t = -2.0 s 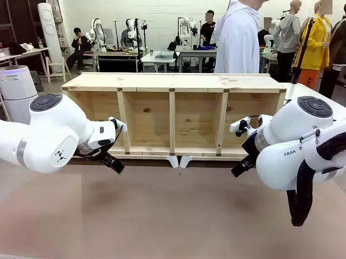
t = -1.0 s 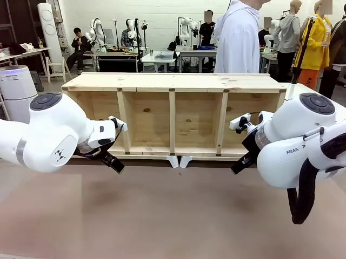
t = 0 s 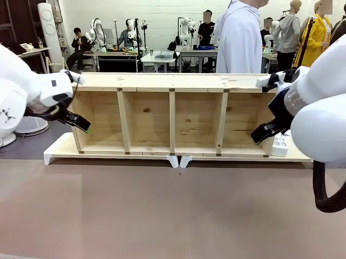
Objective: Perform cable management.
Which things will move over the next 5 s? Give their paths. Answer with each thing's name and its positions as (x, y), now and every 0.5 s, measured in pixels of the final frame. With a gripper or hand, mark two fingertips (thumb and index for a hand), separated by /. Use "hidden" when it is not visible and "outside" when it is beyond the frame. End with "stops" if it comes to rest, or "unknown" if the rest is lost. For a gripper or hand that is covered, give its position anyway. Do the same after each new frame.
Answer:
black power cable with plug: hidden (291, 110) (292, 110) (292, 111) (286, 97) (278, 84) (202, 69) hidden hidden hidden hidden
hand on the left: outside outside outside outside (289, 67)/(294, 71) (282, 49)/(285, 51) (160, 31)/(157, 33) outside outside outside outside
robot's left gripper: (89, 130)/(68, 122) (74, 122)/(51, 114) (48, 118)/(22, 112) (45, 118)/(19, 112) stops
robot's right gripper: (280, 132)/(256, 141) (314, 121)/(283, 129) (334, 124)/(300, 132) stops

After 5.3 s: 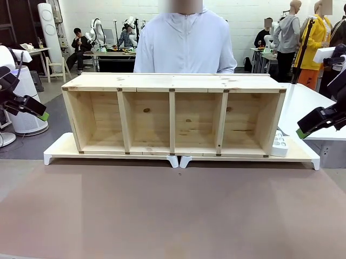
black power cable with plug: hidden hidden hidden (139, 164) (142, 166) (145, 170) (146, 177) (147, 181) stops
robot's right gripper: (335, 126)/(301, 134) (335, 126)/(301, 134) (335, 126)/(301, 134) (335, 126)/(301, 134) (335, 126)/(301, 134) (335, 126)/(301, 134) (335, 126)/(301, 134) (335, 126)/(301, 134) (335, 126)/(301, 134) (334, 126)/(301, 134) (304, 117)/(276, 127)

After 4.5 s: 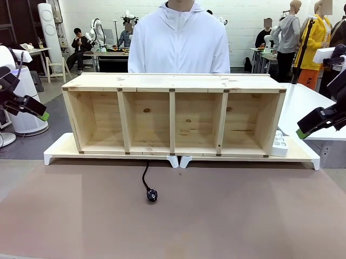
robot's right gripper: (334, 126)/(301, 134) (304, 117)/(276, 127) (255, 123)/(232, 136) (222, 129)/(199, 139) (198, 139)/(173, 141) (181, 147)/(156, 149) (168, 154)/(144, 155) (161, 161)/(137, 162) (159, 174)/(135, 175) (158, 185)/(134, 186) (158, 186)/(134, 187)

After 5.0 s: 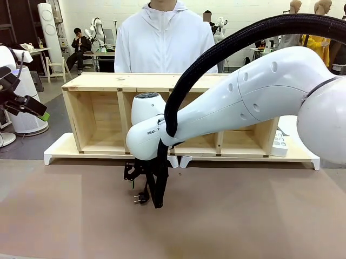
robot's right gripper: (158, 186)/(134, 187) (158, 186)/(134, 187) (158, 187)/(134, 187) (157, 186)/(133, 187) (155, 190)/(131, 191) (159, 193)/(135, 193) (160, 194)/(136, 194) (160, 196)/(141, 196) (157, 196)/(144, 197) (152, 196)/(150, 196) (153, 196)/(149, 196)

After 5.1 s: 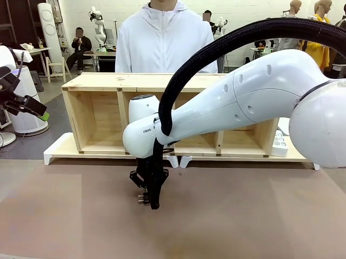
black power cable with plug: (148, 185) (148, 185) (148, 185) (149, 186) (149, 188) (151, 190) (158, 198) (166, 206) (169, 209) (172, 210) (178, 205)
robot's right gripper: (153, 196)/(149, 196) (153, 196)/(149, 196) (153, 195)/(149, 196) (153, 195)/(149, 196) (153, 196)/(149, 196) (156, 207)/(151, 208) (168, 228)/(162, 228) (179, 250)/(173, 250) outside outside/(181, 258) (194, 254)/(188, 252)

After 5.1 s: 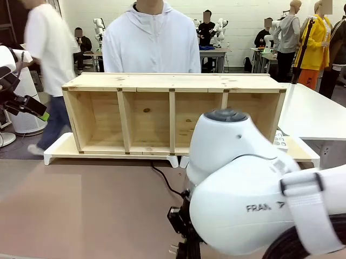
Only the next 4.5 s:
black power cable with plug: (179, 203) (183, 193) (225, 185) (244, 178) (252, 172) (254, 168) (259, 165) (263, 161) (264, 153) (262, 141)
robot's right gripper: (193, 248)/(187, 246) (205, 228)/(199, 224) (277, 218)/(270, 215) (334, 203)/(325, 201) (344, 185)/(336, 183) (341, 178)/(333, 177) (342, 179)/(334, 178) outside outside outside

